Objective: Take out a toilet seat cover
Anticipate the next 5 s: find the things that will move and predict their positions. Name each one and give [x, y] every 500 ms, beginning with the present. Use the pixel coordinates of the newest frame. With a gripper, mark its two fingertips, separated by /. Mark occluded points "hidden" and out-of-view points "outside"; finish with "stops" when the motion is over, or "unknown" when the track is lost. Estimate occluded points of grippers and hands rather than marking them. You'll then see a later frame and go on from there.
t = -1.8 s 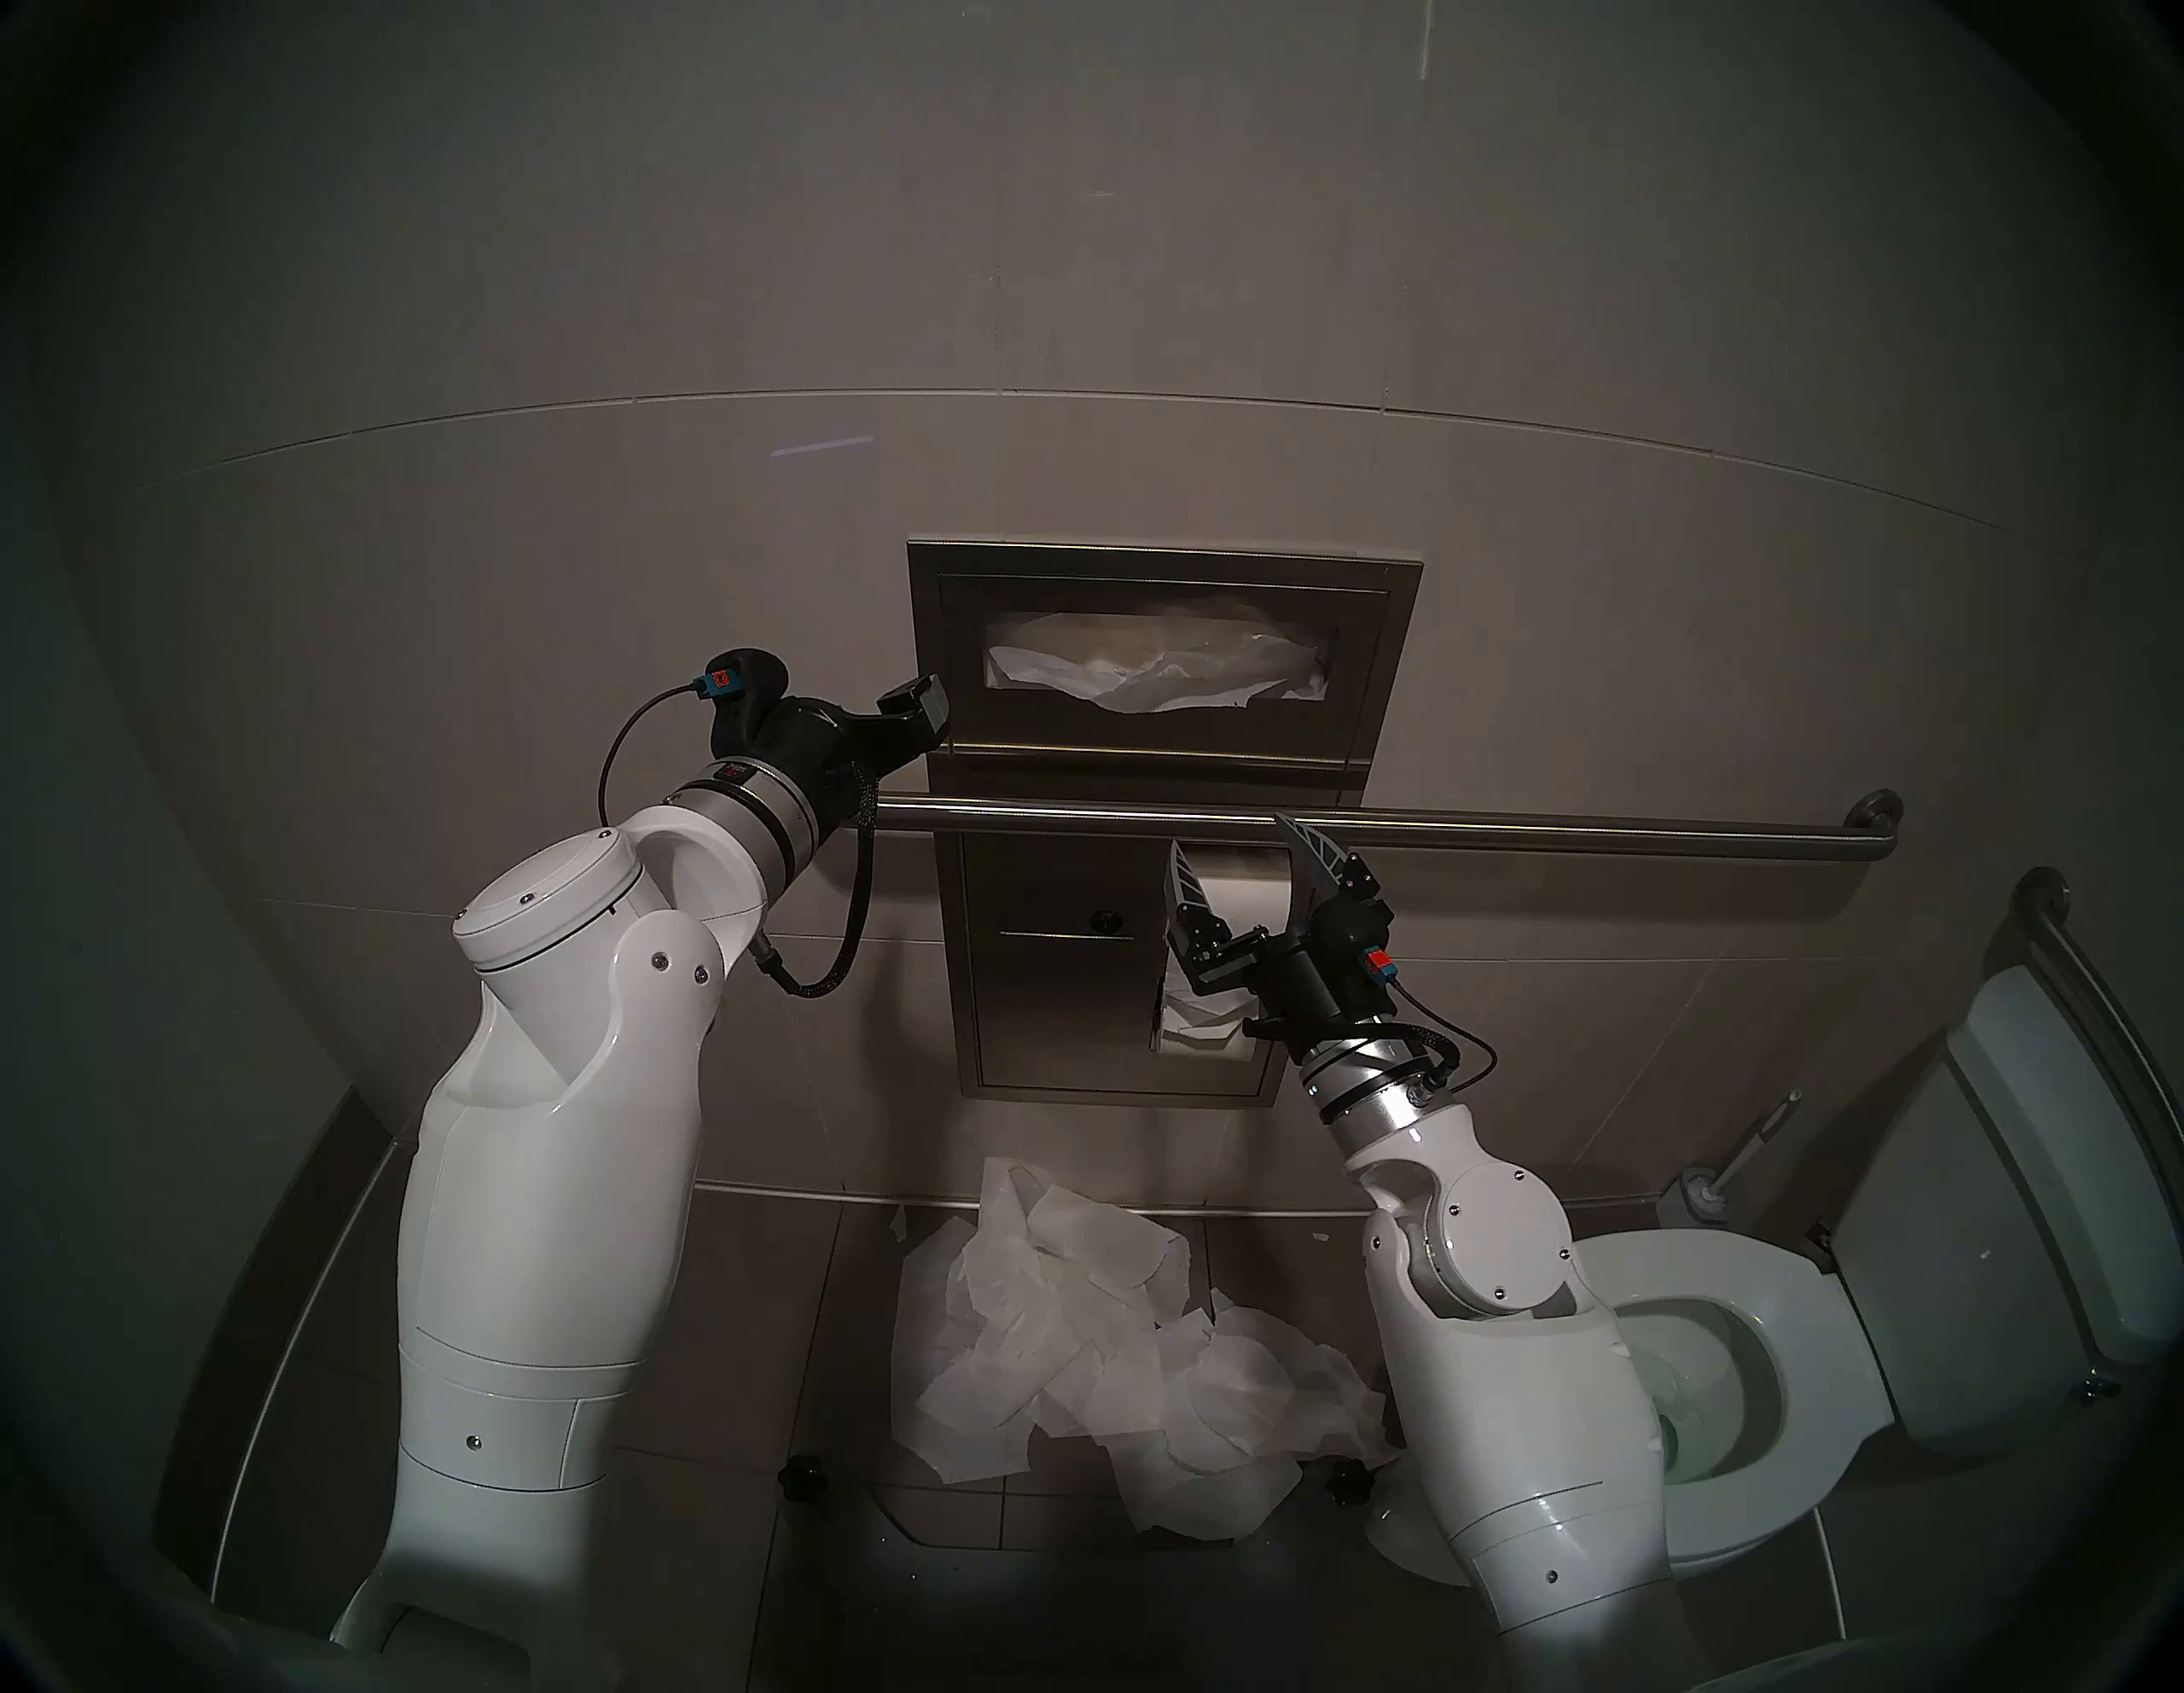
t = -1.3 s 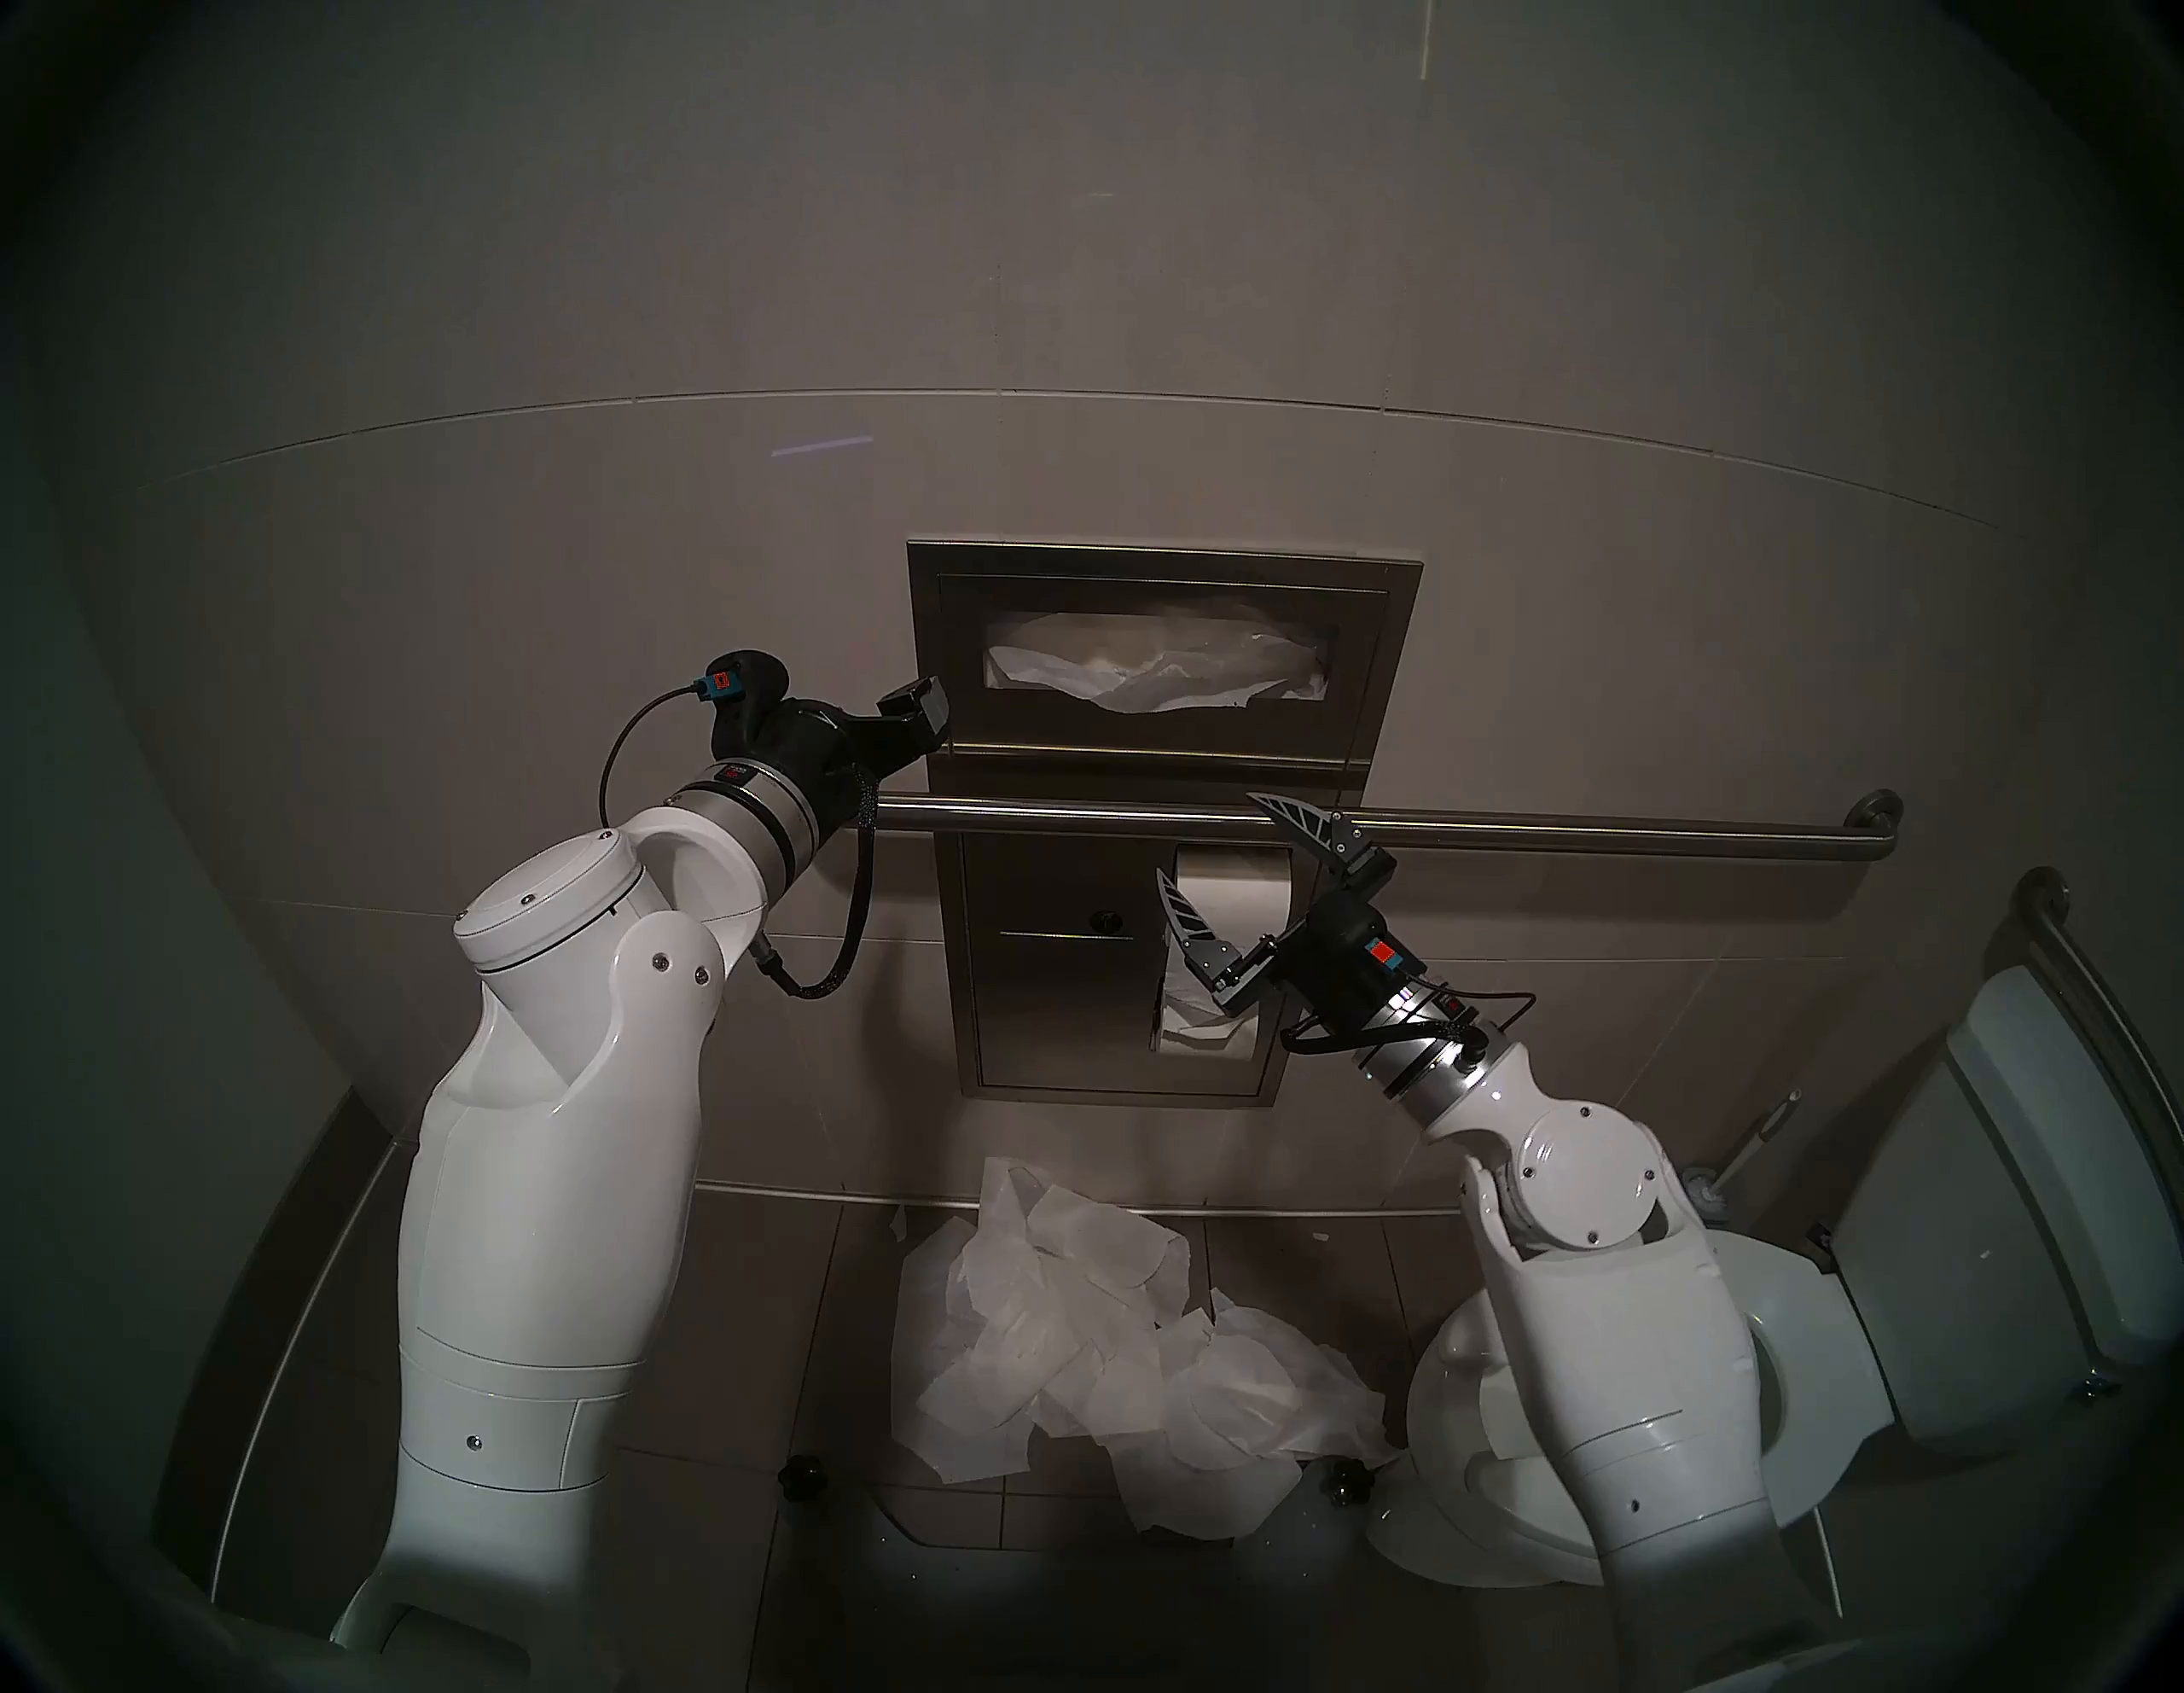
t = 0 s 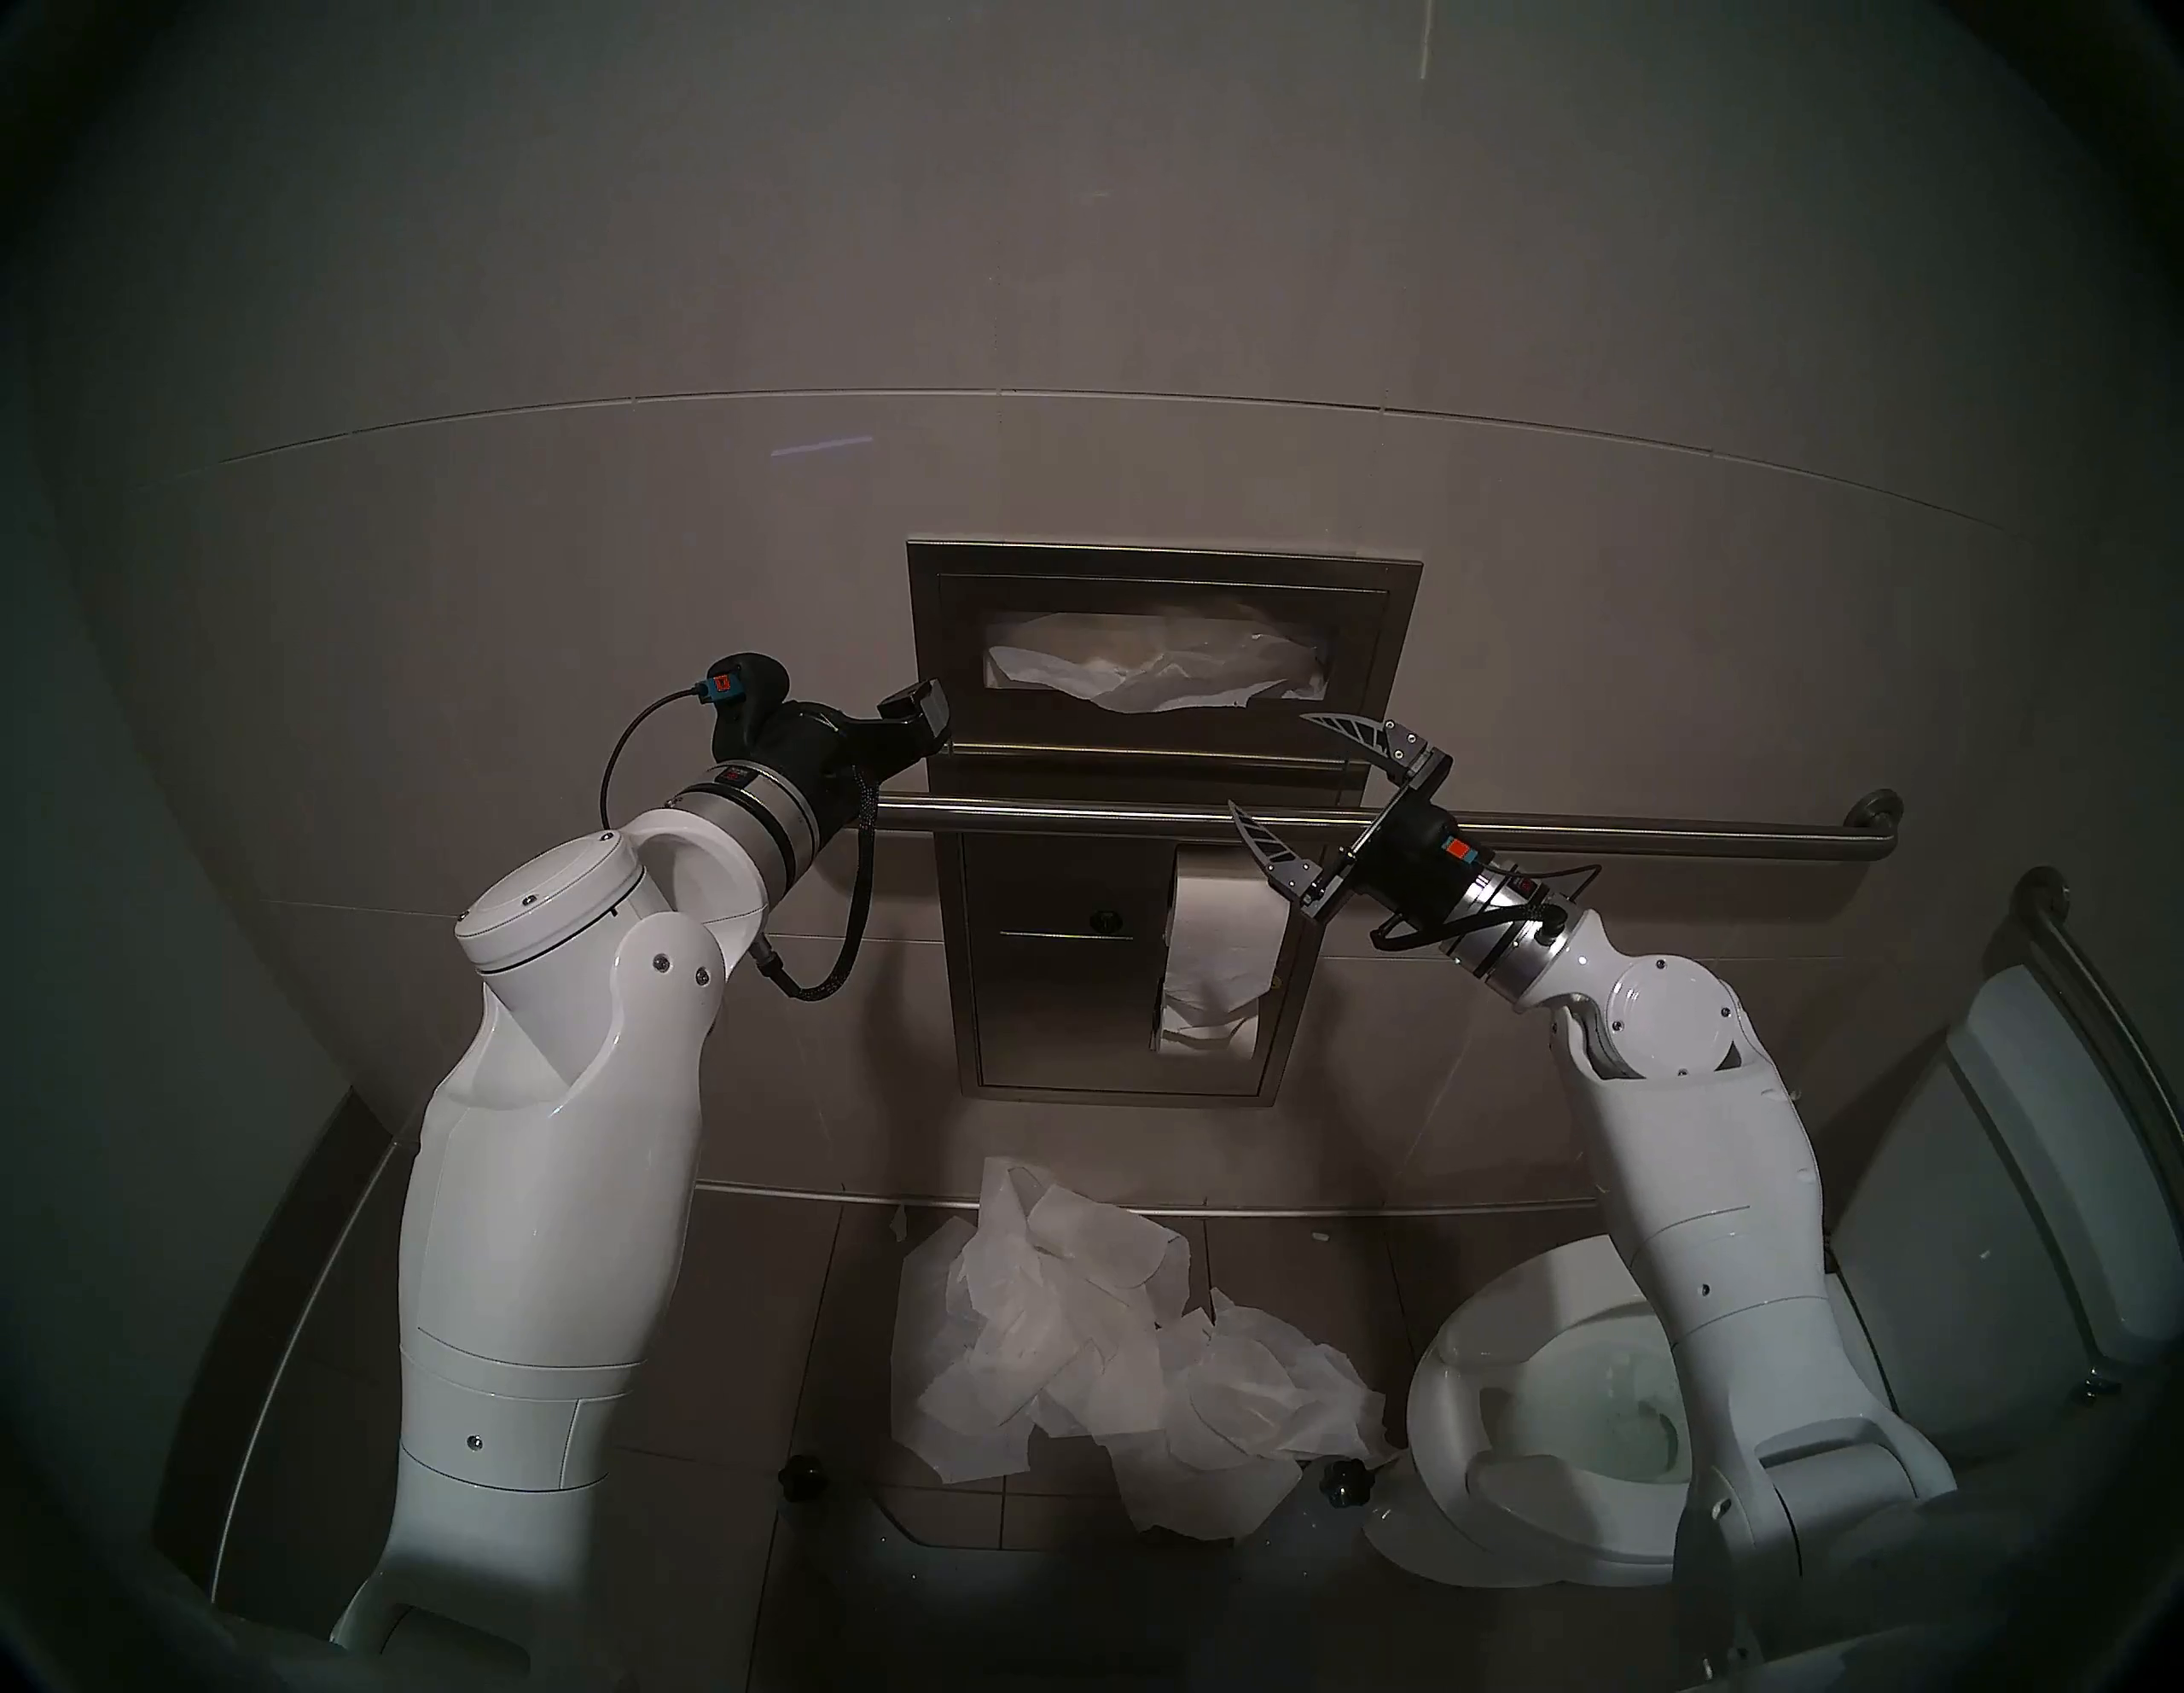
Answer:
robot's left gripper: [808, 731]/[903, 703] [809, 719]/[911, 707] [814, 676]/[918, 704] [877, 696]/[963, 760] [920, 683]/[987, 767] [970, 673]/[1011, 774] [969, 672]/[1002, 769] [977, 661]/[1011, 755] [990, 645]/[1024, 740] [1003, 631]/[1037, 727] [1008, 627]/[1042, 724]
robot's right gripper: [1332, 747]/[1263, 829] [1300, 718]/[1236, 800] [1285, 703]/[1224, 787] [1276, 700]/[1214, 782] [1263, 702]/[1200, 783] [1262, 702]/[1198, 779] [1297, 696]/[1235, 767] [1295, 695]/[1233, 765] [1289, 689]/[1228, 761] [1299, 676]/[1236, 745] [1339, 677]/[1273, 740]

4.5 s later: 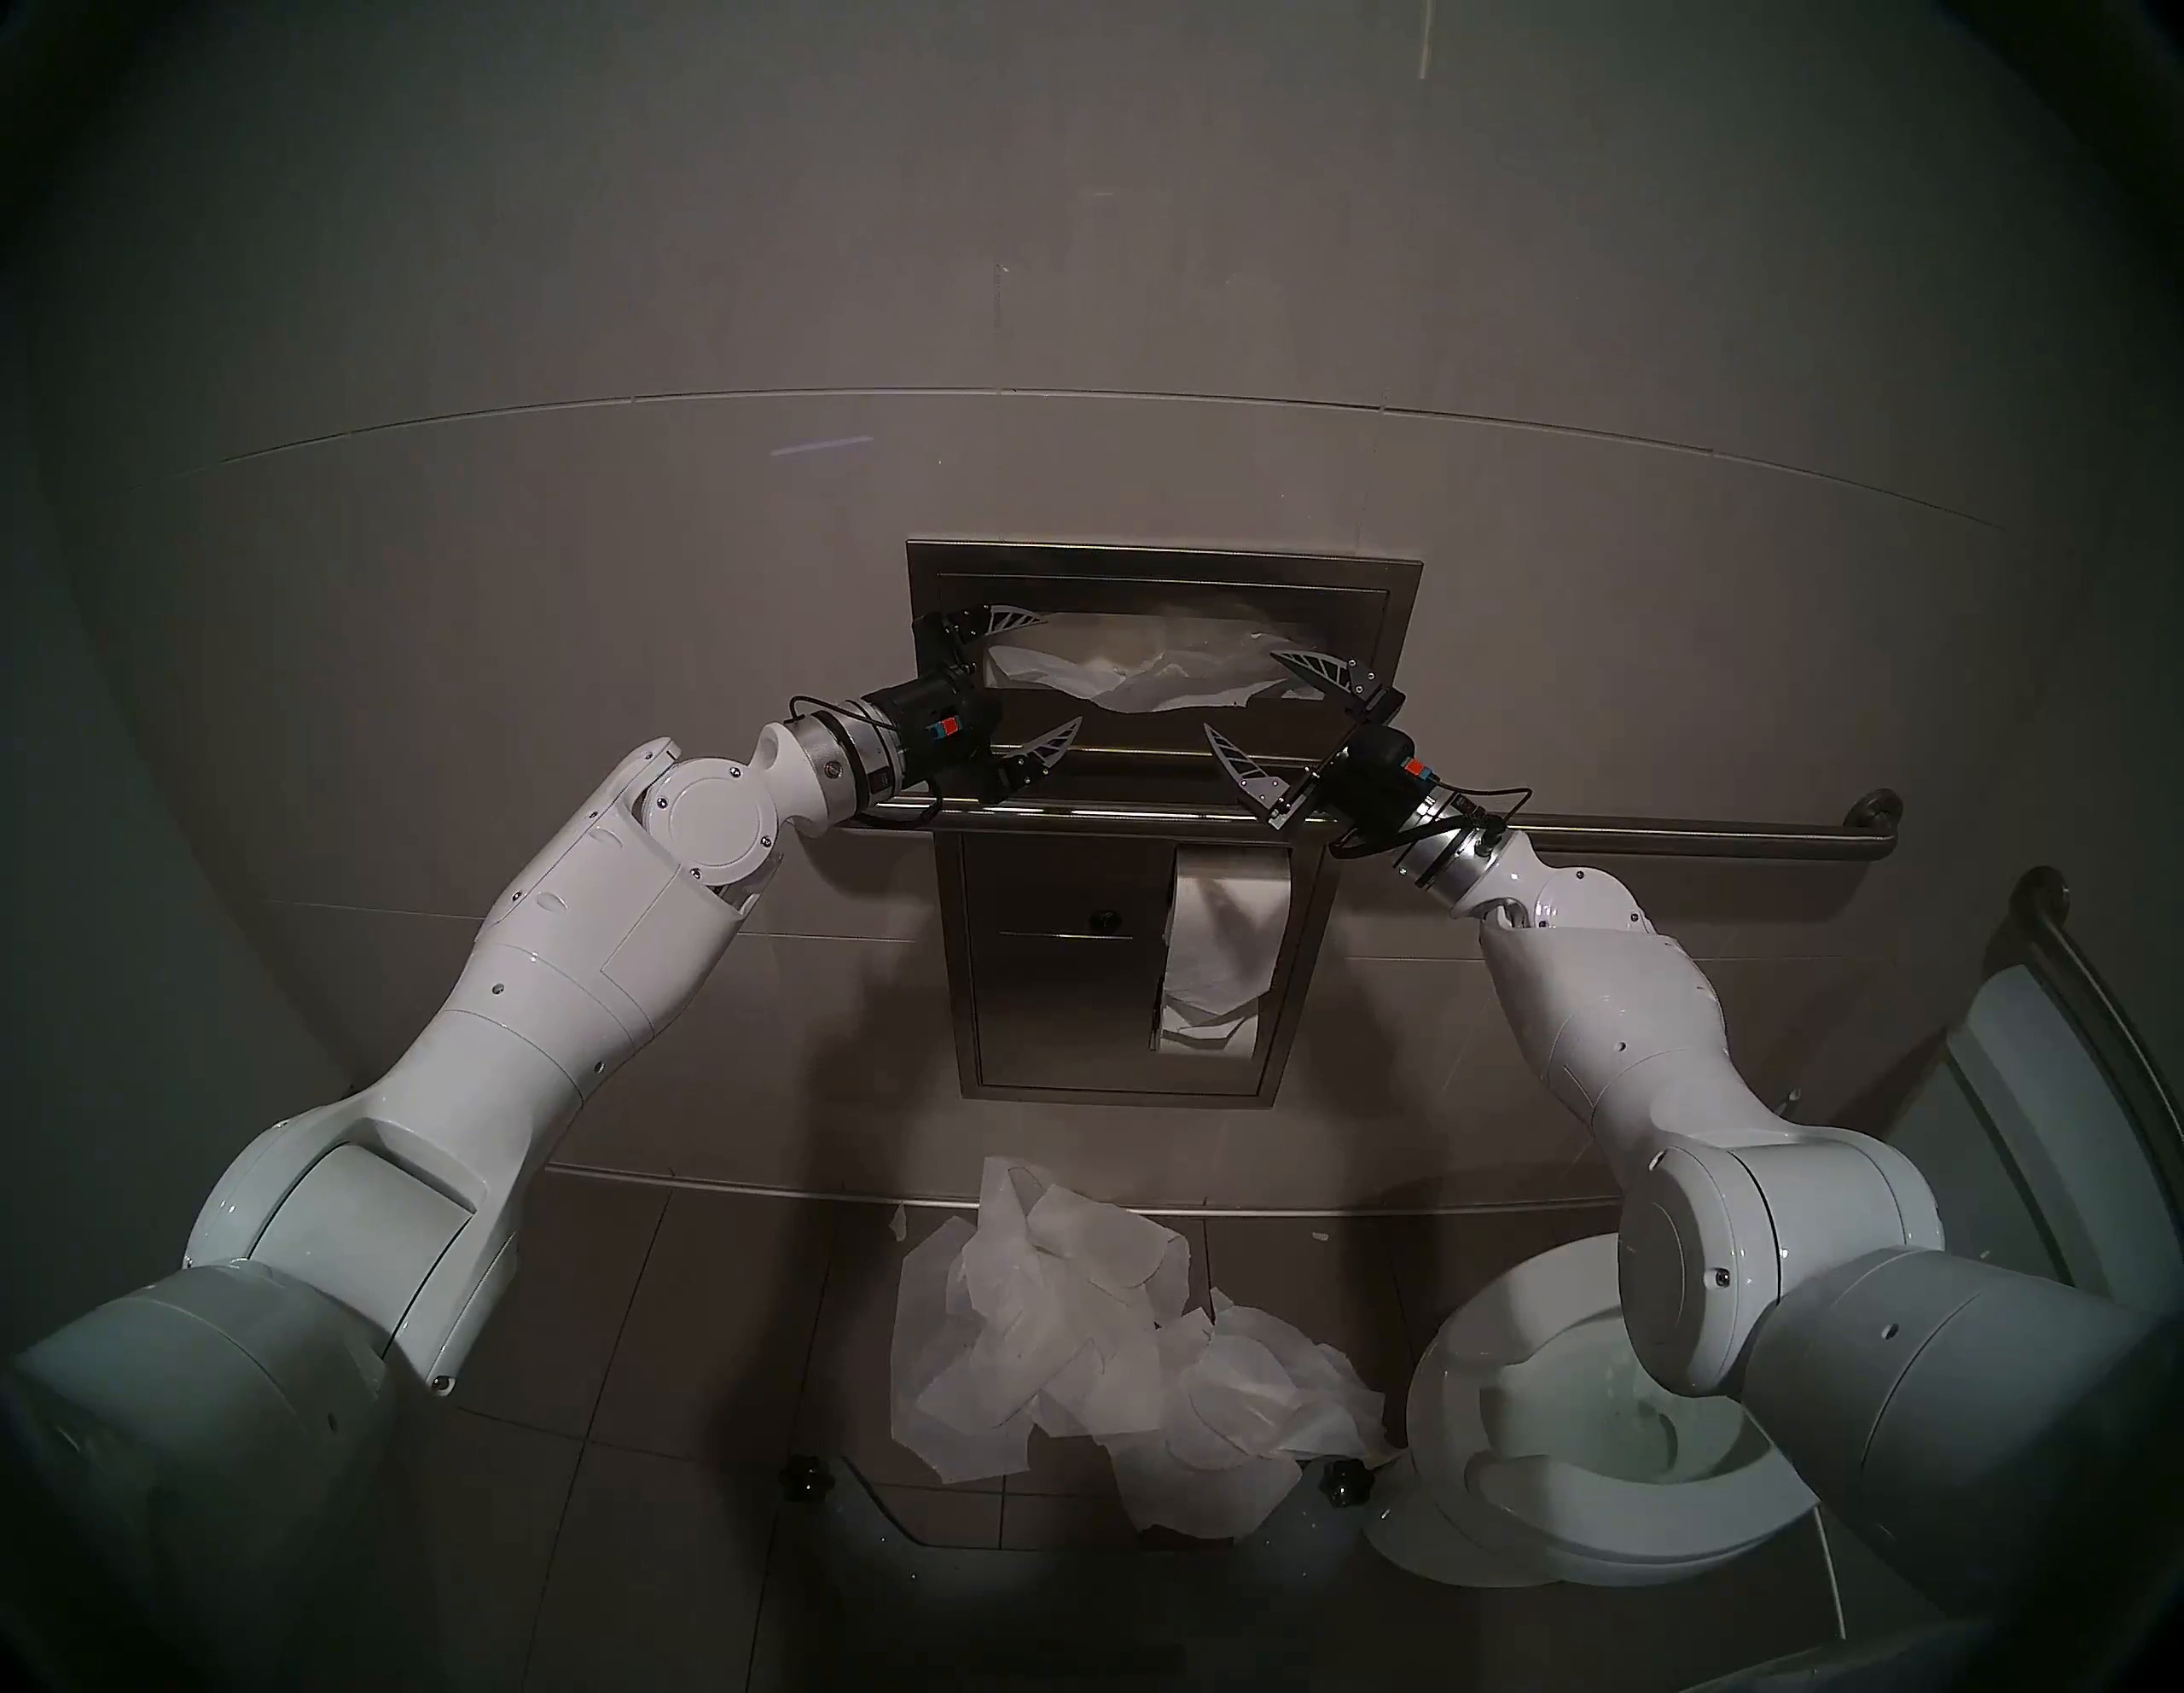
robot's right gripper: [1299, 676]/[1236, 745] [1339, 677]/[1273, 740] [1361, 684]/[1301, 749] [1316, 642]/[1261, 712] [1358, 618]/[1299, 683] [1361, 636]/[1302, 700] [1348, 638]/[1290, 702] [1315, 649]/[1259, 712] [1304, 655]/[1249, 718] [1311, 658]/[1256, 719] [1300, 682]/[1295, 688]

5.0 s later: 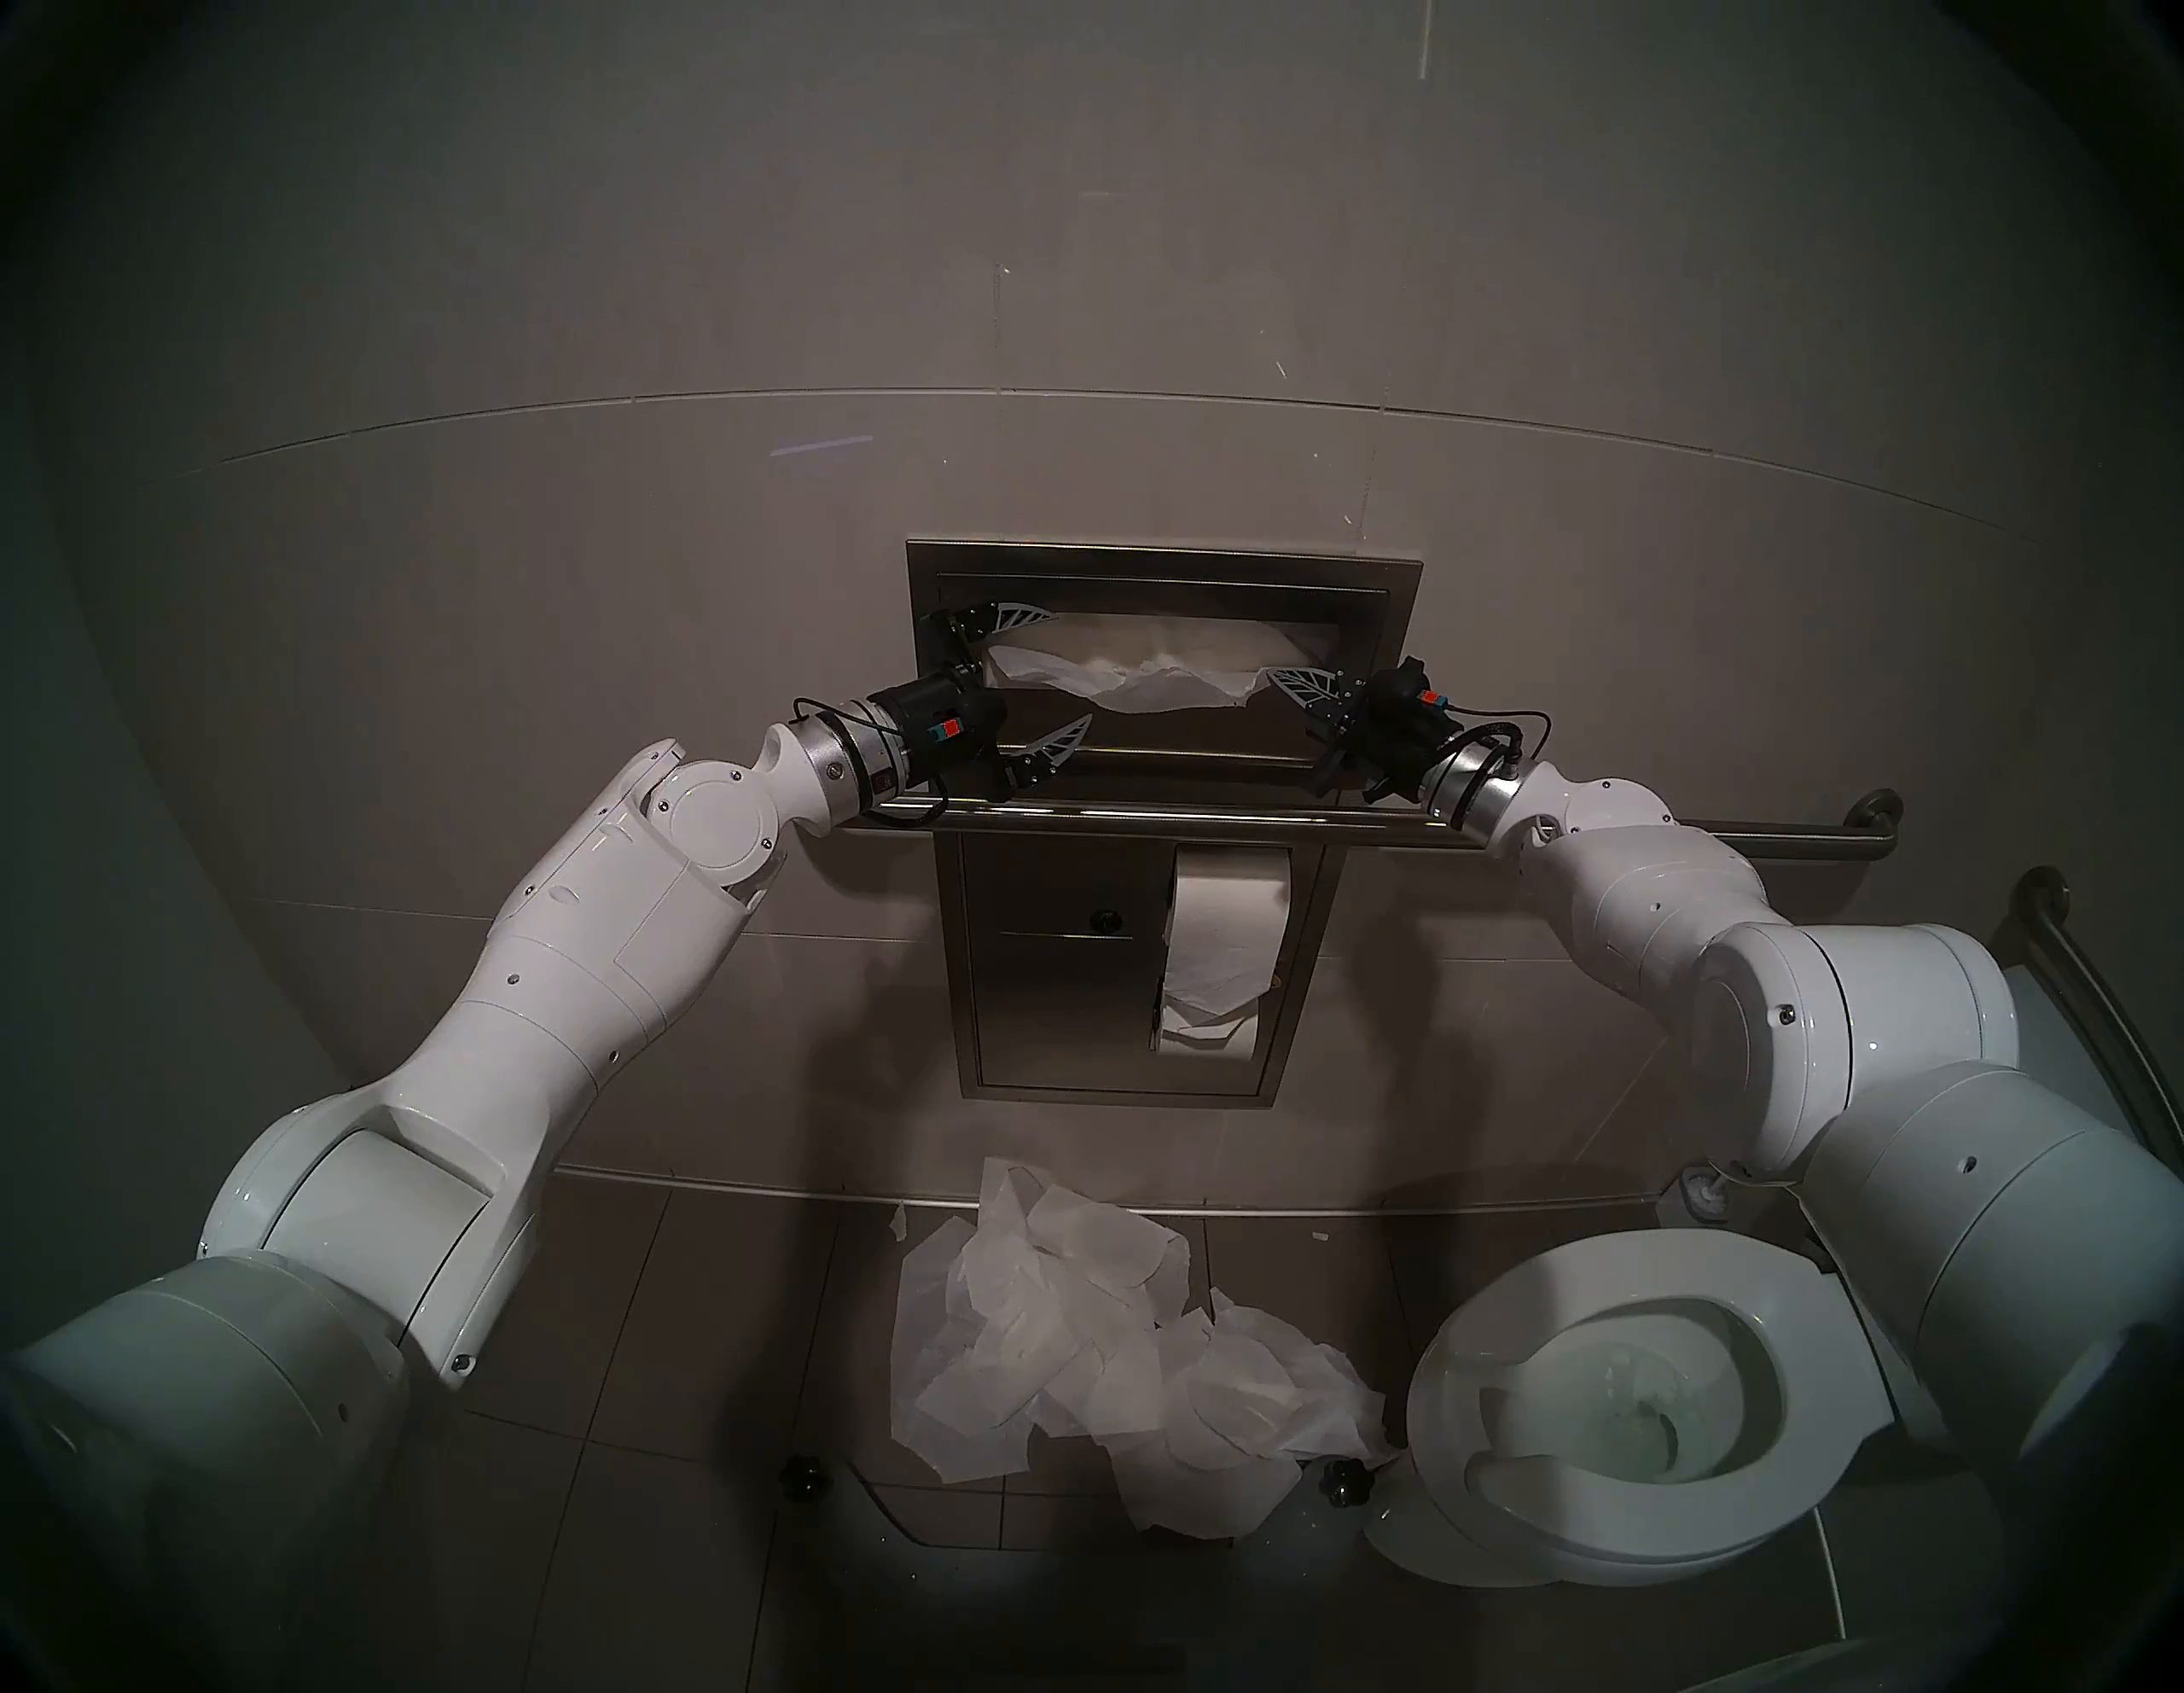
robot's left gripper: [1012, 629]/[1046, 725] [1012, 629]/[1046, 725] [1012, 629]/[1046, 725] [1012, 628]/[1046, 725] [1010, 630]/[1041, 726] [1032, 634]/[1058, 729] [1064, 673]/[1069, 700] [1068, 692]/[1069, 696] [1067, 686]/[1067, 689] [1072, 648]/[1072, 652] [1079, 629]/[1079, 633]
robot's right gripper: [1300, 682]/[1295, 688] [1310, 667]/[1309, 669] [1325, 647]/[1323, 648] [1324, 644]/[1323, 646] [1325, 646]/[1324, 648] [1323, 659]/[1321, 660] [1324, 666]/[1323, 668] [1325, 668]/[1324, 670] [1305, 660]/[1304, 662] [1277, 652]/[1275, 654] [1280, 640]/[1278, 642]

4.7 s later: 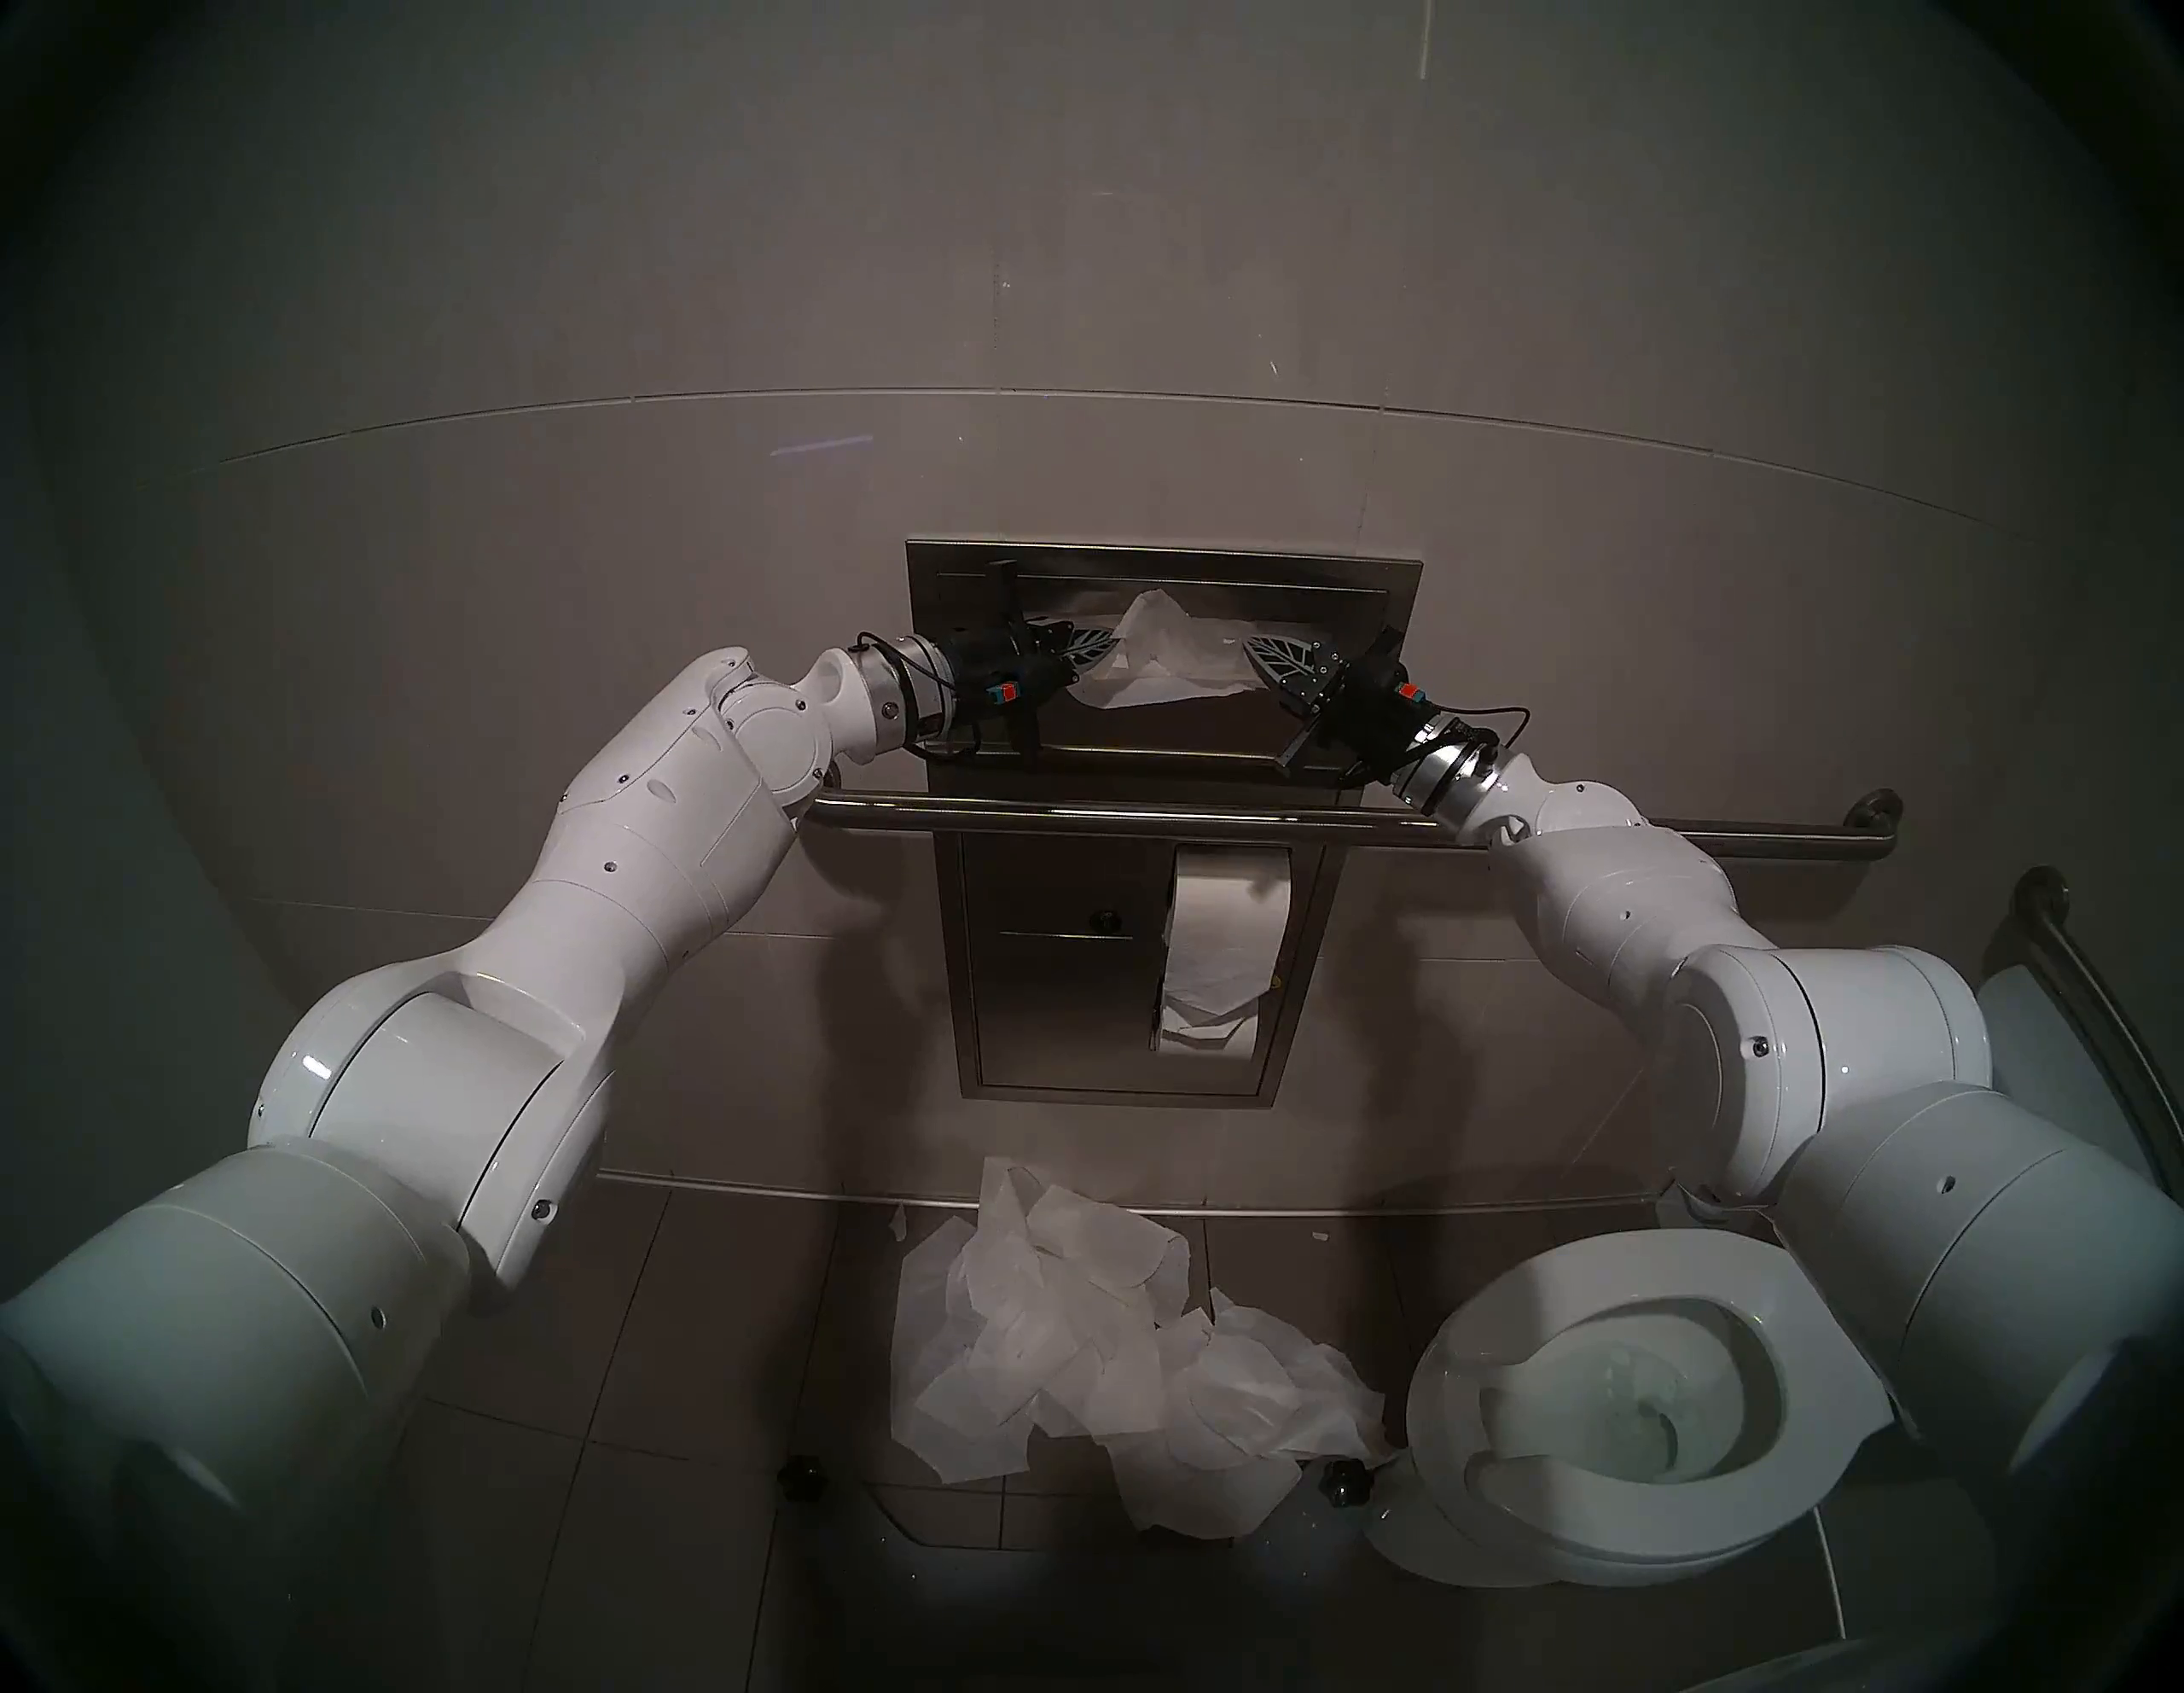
white paper toilet seat cover: [1167, 652] [1165, 639] [1162, 625] [1160, 612] [1162, 602] [1168, 591] [1172, 578] [1178, 588] [1196, 601] [1217, 570] [1222, 547]
robot's left gripper: [1077, 637]/[1077, 640] [1079, 619]/[1079, 623] [1067, 583]/[1067, 587] [1057, 546]/[1057, 549] [1087, 513]/[1087, 517] [1101, 485]/[1101, 488] [1108, 463]/[1108, 467] [1110, 422]/[1110, 426] [1108, 387]/[1108, 391] stops
robot's right gripper: [1273, 653]/[1272, 655] [1286, 619]/[1285, 620] [1287, 579]/[1285, 581] [1269, 563]/[1268, 565] [1274, 538]/[1273, 539] [1292, 517]/[1290, 519] [1275, 467]/[1273, 469] [1260, 425]/[1258, 427] [1259, 391]/[1257, 393] [1264, 331]/[1262, 334] [1269, 290]/[1266, 292]

